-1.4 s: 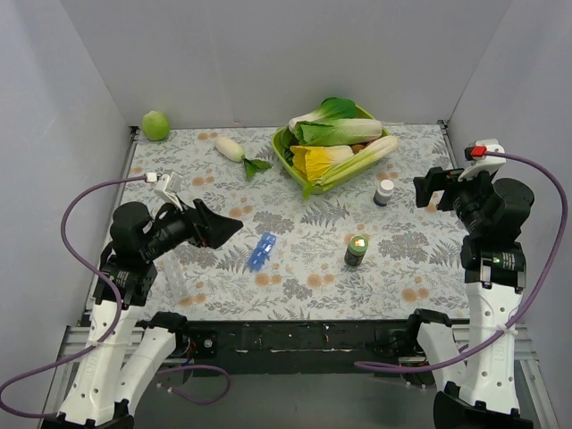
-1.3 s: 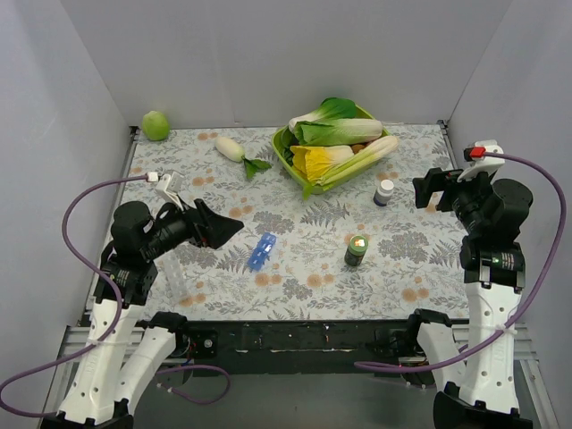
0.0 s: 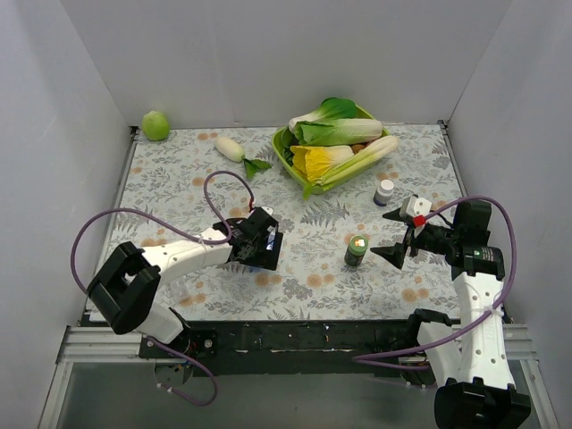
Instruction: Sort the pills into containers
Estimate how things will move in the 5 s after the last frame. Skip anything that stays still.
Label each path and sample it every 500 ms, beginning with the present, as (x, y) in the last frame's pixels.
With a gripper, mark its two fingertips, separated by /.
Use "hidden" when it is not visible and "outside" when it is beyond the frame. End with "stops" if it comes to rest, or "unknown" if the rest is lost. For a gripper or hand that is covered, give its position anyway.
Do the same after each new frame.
blue pill organizer: (261, 251) (277, 260) (293, 269) (309, 277) (316, 278) (317, 276) stops
robot's left gripper: (241, 258)/(271, 264) (248, 257)/(267, 261) (267, 263)/(278, 268) (297, 284)/(305, 294) (301, 282)/(309, 293) (301, 281)/(310, 292) (300, 279)/(309, 290) (300, 278)/(309, 289) (299, 277)/(307, 288) (297, 274)/(305, 287) (302, 274)/(309, 287)
robot's right gripper: (370, 247)/(383, 215) (370, 248)/(382, 216) (372, 250)/(380, 213) (344, 275)/(331, 241) (333, 281)/(320, 252) (329, 279)/(320, 254) (328, 276)/(320, 258) (328, 278)/(320, 257) (324, 270)/(320, 256) (323, 263)/(321, 254) (321, 249)/(323, 240)

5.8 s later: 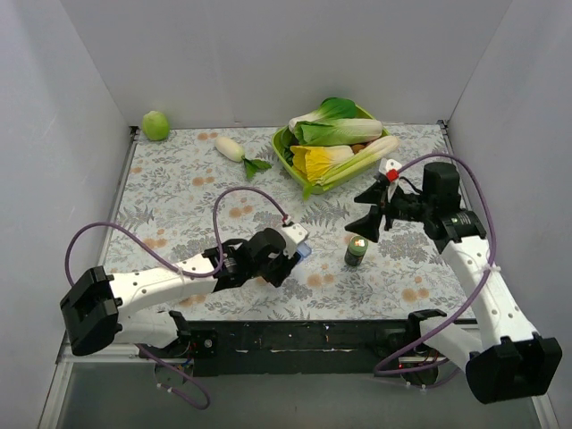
green pill bottle: (356, 251) (356, 251) (356, 251) (356, 251) (356, 251) (352, 254) (344, 259) (350, 255) (348, 248) (349, 264) (351, 271)
green bottle cap: (358, 243) (358, 243) (358, 243) (358, 243) (358, 243) hidden (341, 245) (343, 244) (338, 240) (338, 258) (339, 268)
robot's left gripper: (280, 263)/(289, 272) (278, 260)/(287, 270) (276, 250)/(297, 273) (331, 240)/(338, 272) (355, 232)/(359, 264) (362, 241)/(366, 257) (337, 241)/(348, 253) (339, 237)/(353, 243) (335, 233)/(350, 237) (290, 235)/(309, 255) (309, 263)/(320, 300)
robot's right gripper: (344, 226)/(353, 200) (354, 250)/(365, 223) (358, 247)/(370, 219) (374, 235)/(393, 212) (376, 236)/(394, 214) (376, 243)/(392, 220) (363, 278)/(364, 246) (343, 272)/(343, 243) (339, 267)/(340, 250) (345, 282)/(343, 262) (348, 287)/(344, 267)

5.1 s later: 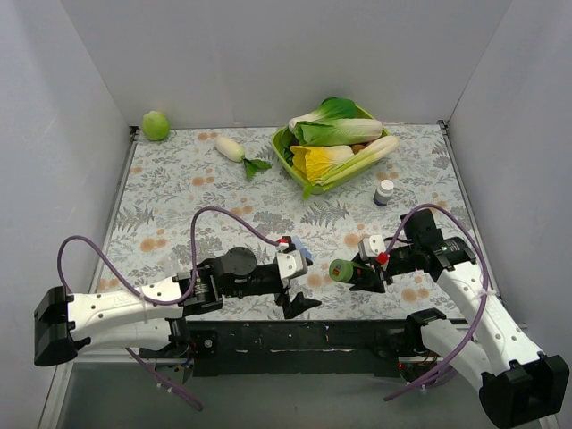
robot's left gripper: (313, 264)/(322, 303) (316, 262)/(322, 304) (318, 264)/(324, 305) (322, 264)/(327, 306) (336, 258)/(343, 295) (343, 265)/(347, 283) (334, 259)/(348, 256) (306, 265)/(331, 266) (320, 259)/(327, 299) (340, 262)/(344, 290) (338, 264)/(345, 279)
robot's right gripper: (348, 288)/(344, 267) (349, 289)/(345, 268) (349, 289)/(345, 268) (349, 289)/(345, 268) (349, 289)/(345, 268) (350, 291)/(346, 270) (348, 276)/(348, 256) (350, 276)/(351, 256) (350, 291)/(347, 270) stops

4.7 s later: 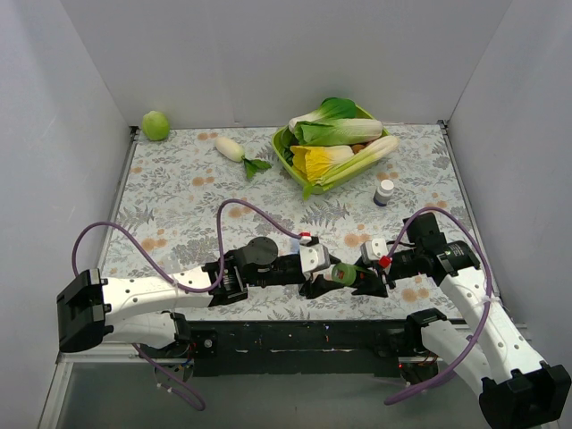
green pill bottle: (354, 275) (354, 270) (354, 264) (354, 267) (355, 270) (354, 269) (354, 262) (353, 272) stops
green bottle cap: (343, 273) (343, 266) (343, 260) (344, 263) (344, 267) (343, 266) (343, 257) (342, 269) stops
robot's left gripper: (341, 265)/(345, 284) (334, 265)/(347, 267) (320, 271)/(346, 268) (322, 259)/(330, 299) (344, 263)/(347, 285) (336, 261)/(347, 267) (331, 272)/(354, 263) (301, 271)/(313, 303) (331, 254)/(337, 293) (344, 265)/(347, 284) (339, 267)/(352, 267)
robot's right gripper: (351, 292)/(347, 271) (350, 286)/(348, 266) (351, 281)/(352, 262) (351, 290)/(348, 270) (351, 290)/(347, 270) (350, 284)/(349, 264) (352, 278)/(353, 259) (351, 287)/(349, 267) stops

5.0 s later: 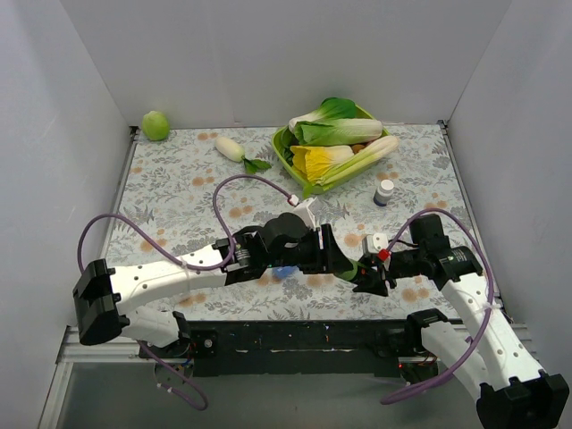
green pill bottle: (355, 273) (353, 271) (352, 269) (353, 268) (354, 271) (354, 272) (356, 272) (356, 267) (356, 263) (356, 260) (354, 252)
green bottle cap: (345, 269) (342, 267) (341, 266) (342, 265) (342, 268) (342, 269) (345, 268) (337, 264) (326, 259) (234, 257) (226, 257)
robot's left gripper: (339, 267)/(352, 267) (335, 268)/(349, 262) (334, 268)/(348, 261) (321, 272)/(344, 270) (315, 263)/(322, 302) (338, 253)/(342, 290) (345, 259)/(348, 279) (330, 261)/(342, 259) (323, 257)/(335, 250) (223, 258)/(237, 251) (211, 256)/(235, 242)
robot's right gripper: (351, 288)/(350, 269) (350, 285)/(349, 265) (350, 284)/(348, 264) (352, 282)/(351, 262) (352, 286)/(350, 265) (352, 286)/(350, 266) (353, 287)/(351, 267) (352, 280)/(353, 260) (353, 276)/(355, 257) (354, 274)/(355, 255) (352, 265)/(353, 246)

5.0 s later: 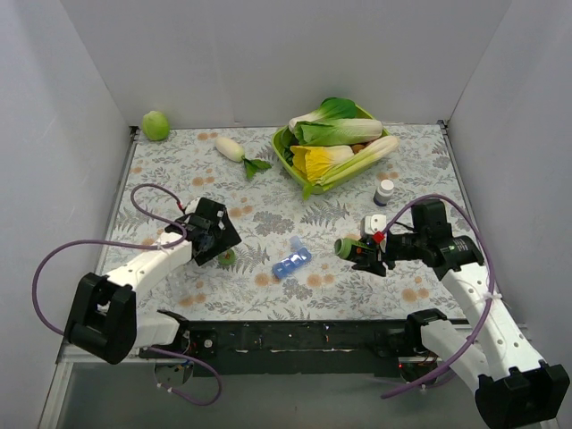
green pill bottle: (354, 251) (374, 200) (394, 149) (455, 89) (369, 199) (334, 248) (331, 248) (327, 241) (327, 241) (325, 245) (324, 245)
robot's left gripper: (211, 256)/(235, 242) (224, 234)/(249, 226) (226, 241)/(250, 236) (230, 242)/(254, 238) (239, 238)/(261, 243) (241, 228)/(263, 236) (237, 227)/(260, 229) (230, 222)/(254, 226) (229, 227)/(253, 231) (227, 228)/(251, 232) (225, 230)/(249, 233)
robot's right gripper: (351, 265)/(353, 246) (355, 201)/(368, 183) (384, 126)/(404, 110) (426, 96)/(448, 85) (350, 210)/(358, 187) (333, 259)/(331, 240) (337, 257)/(332, 241) (336, 249)/(331, 234) (336, 251)/(329, 236) stops

